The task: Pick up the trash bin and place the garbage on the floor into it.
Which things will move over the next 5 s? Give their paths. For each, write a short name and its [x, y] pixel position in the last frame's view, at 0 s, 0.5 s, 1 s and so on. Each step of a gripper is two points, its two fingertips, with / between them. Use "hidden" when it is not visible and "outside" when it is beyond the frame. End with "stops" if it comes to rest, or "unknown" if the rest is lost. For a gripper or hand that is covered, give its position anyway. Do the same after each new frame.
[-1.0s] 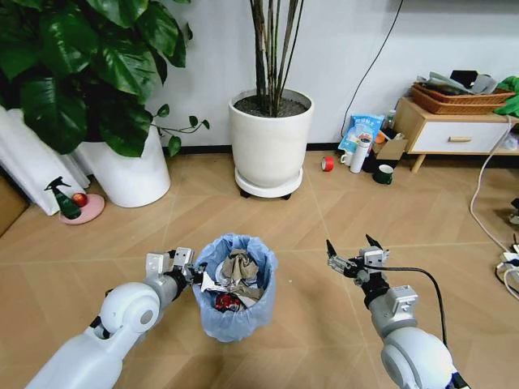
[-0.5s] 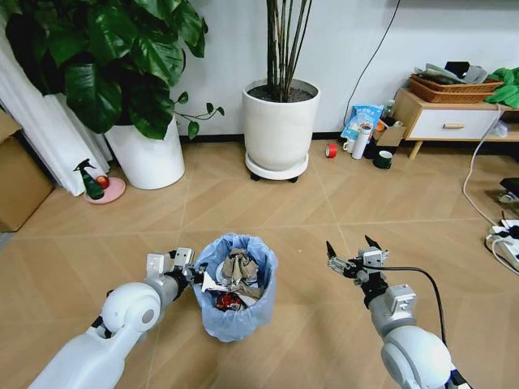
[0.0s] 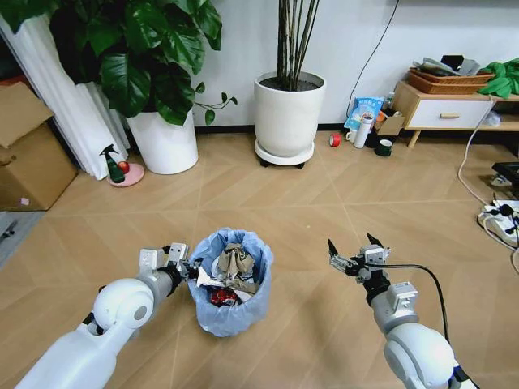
trash bin with blue liner: [231, 282] [230, 281] [229, 281] [228, 281] [229, 281] [229, 282] [221, 278] [206, 272] [189, 279] [184, 286] [185, 285]
robot's left gripper: [201, 261]/[201, 261] [204, 262]/[204, 262] [198, 259]/[198, 259] [198, 261]/[198, 261] [199, 262]/[200, 262] [200, 262]/[200, 262] [200, 263]/[200, 263] [189, 260]/[189, 260] [147, 277]/[147, 277] [149, 284]/[149, 284] [150, 285]/[157, 282]
robot's right gripper: [364, 235]/[331, 241] [365, 236]/[332, 243] [357, 241]/[325, 248] [359, 242]/[327, 250] [360, 243]/[327, 250] [358, 246]/[326, 253] [359, 248]/[327, 255] [366, 247]/[333, 253] stops

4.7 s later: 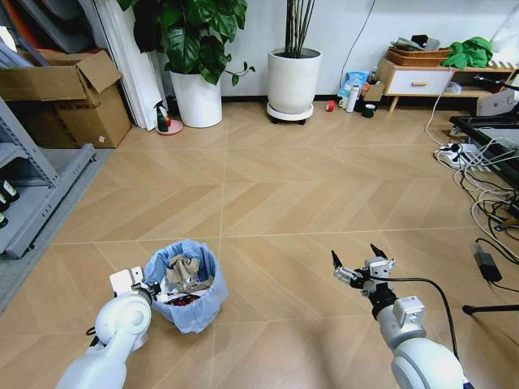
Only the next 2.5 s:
robot's left gripper: [151, 286]/[151, 285] [149, 284]/[162, 278] [133, 275]/[162, 261] [93, 246]/[131, 233] [93, 245]/[137, 242] [119, 265]/[161, 265]
robot's right gripper: [368, 246]/[334, 252] [369, 246]/[336, 252] [374, 240]/[340, 245] [397, 235]/[361, 237] [441, 240]/[397, 238] [470, 240]/[418, 239]

